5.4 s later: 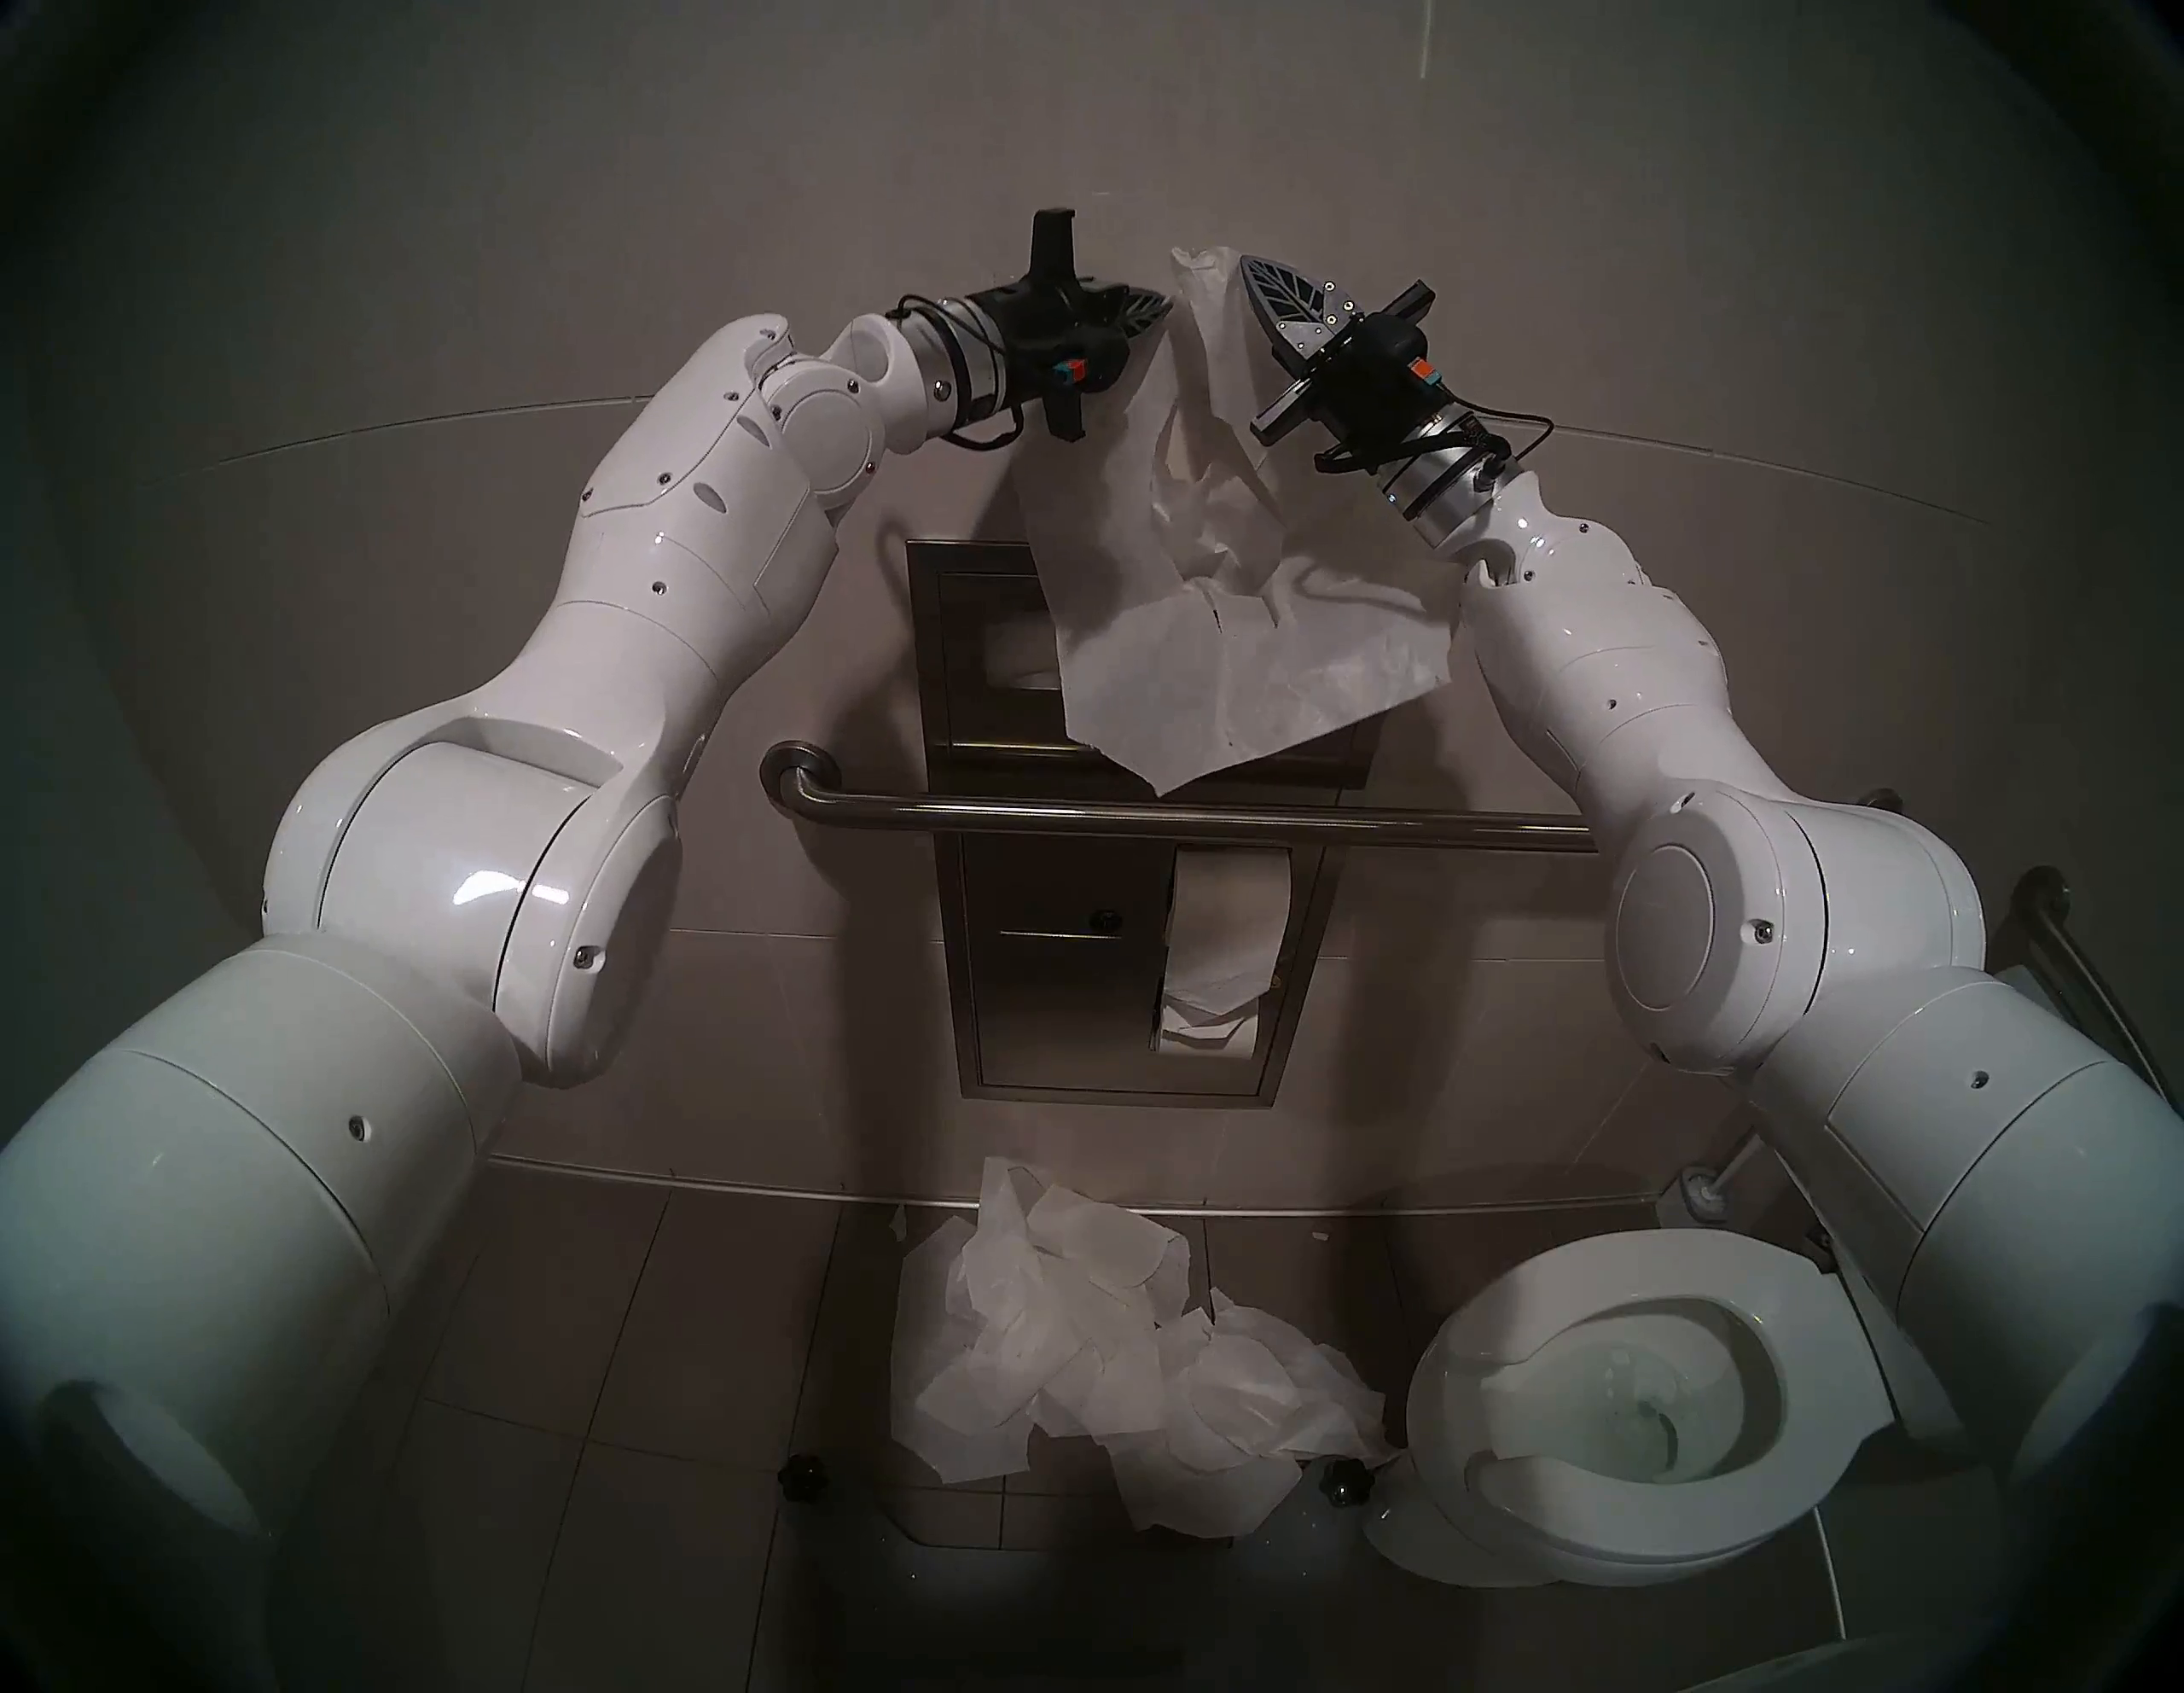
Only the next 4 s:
white paper toilet seat cover: [1225, 536] [1235, 491] [1277, 478] [1319, 464] [1362, 451] [1379, 507] [1362, 573] [1347, 596] [1341, 591]
robot's left gripper: [1123, 301]/[1123, 306] [1177, 203]/[1178, 208] [1222, 116]/[1222, 121] [1252, 52]/[1253, 57] [1259, 143]/[1259, 149] [1233, 229]/[1233, 234] [1231, 302]/[1232, 307] [1216, 326]/[1216, 331] [1196, 333]/[1197, 337]
robot's right gripper: [1279, 281]/[1277, 283] [1336, 232]/[1333, 234] [1393, 139]/[1390, 141] [1456, 136]/[1453, 138] [1509, 193]/[1506, 196] [1559, 254]/[1556, 256] [1525, 369]/[1521, 371] [1512, 386]/[1509, 389] [1515, 386]/[1511, 389]

